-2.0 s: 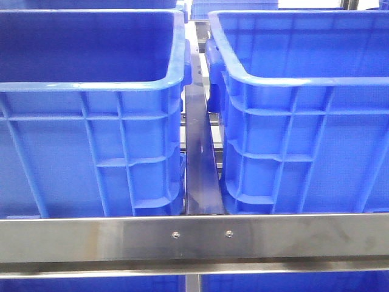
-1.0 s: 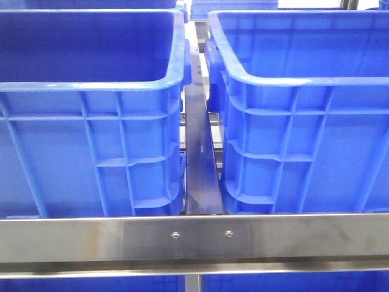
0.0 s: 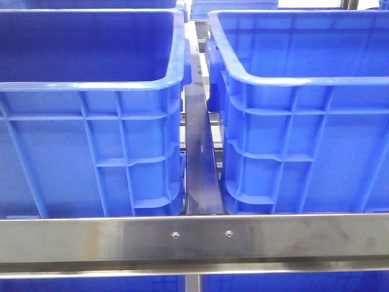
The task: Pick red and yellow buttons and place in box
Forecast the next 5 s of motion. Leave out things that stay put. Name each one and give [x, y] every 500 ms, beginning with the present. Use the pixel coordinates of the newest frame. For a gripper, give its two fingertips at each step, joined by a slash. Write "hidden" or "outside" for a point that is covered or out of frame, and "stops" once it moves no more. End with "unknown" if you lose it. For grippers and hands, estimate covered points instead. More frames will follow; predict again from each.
red push button: hidden hidden hidden hidden hidden hidden [52, 57] [119, 22] [195, 14] [210, 13] [210, 13]
left gripper: outside outside [0, 90]/[12, 90] [0, 113]/[18, 113] [0, 123]/[16, 123] [2, 112]/[13, 112] [36, 69]/[54, 64] [109, 31]/[127, 26] [185, 22]/[208, 15] [200, 21]/[224, 13] [201, 22]/[226, 15]

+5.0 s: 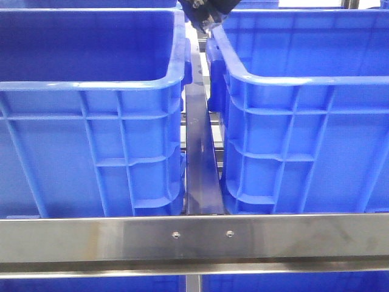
red push button: [210, 13] [212, 17] [212, 17] [212, 17] [212, 17] [212, 16] [212, 16] [232, 13] [264, 9] [282, 29] [299, 49]
left gripper: [201, 22]/[226, 15] [201, 26]/[227, 19] [201, 26]/[227, 19] [201, 26]/[227, 19] [201, 26]/[227, 19] [201, 25]/[227, 18] [201, 24]/[227, 16] [198, 22]/[231, 17] [193, 19]/[236, 20] stops
right gripper: outside outside outside outside [255, 23]/[257, 13] [251, 14]/[252, 9] [246, 4]/[247, 2] outside outside outside outside

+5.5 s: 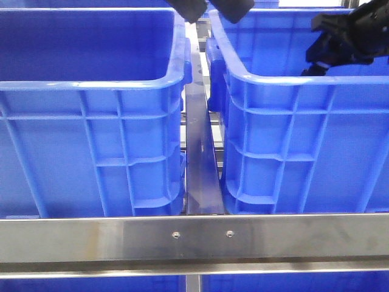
red push button: [316, 69] [312, 75] [309, 75] stops
left gripper: [193, 23]/[235, 23] [193, 22]/[235, 23] [193, 22]/[235, 22] [193, 21]/[235, 22] [193, 21]/[235, 20] [182, 26]/[225, 27] [100, 12]/[151, 23] [56, 25]/[110, 36] [38, 54]/[91, 59] [36, 80]/[86, 82] [44, 102]/[89, 103]
right gripper: [307, 59]/[321, 64] [298, 69]/[320, 74] [298, 62]/[326, 66] [308, 41]/[325, 47] [340, 6]/[351, 19] outside outside outside outside outside outside

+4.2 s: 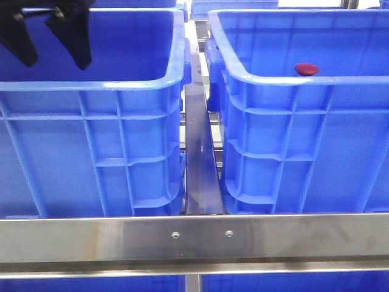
left gripper: [31, 66]/[84, 69] [39, 89]/[87, 90] [47, 111]/[90, 112] [58, 106]/[94, 104] [73, 59]/[99, 52] outside outside outside outside outside outside

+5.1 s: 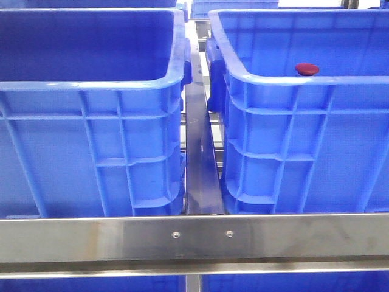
yellow push button: hidden hidden hidden hidden [378, 31] [364, 44] [346, 59] [339, 69] [340, 74] [339, 74] [337, 75]
right gripper: outside [277, 0]/[277, 0] [270, 0]/[270, 0] [321, 4]/[324, 8] [372, 8]/[378, 15] [361, 26]/[373, 33] [336, 48]/[352, 54] [325, 61]/[346, 66] [322, 65]/[349, 70] [332, 47]/[356, 53] [358, 8]/[370, 15]

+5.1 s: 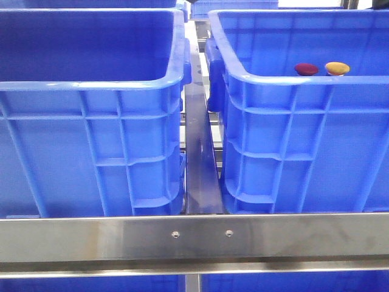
left gripper: [192, 3]/[235, 0] [102, 0]/[151, 19] outside outside outside outside outside outside outside outside outside

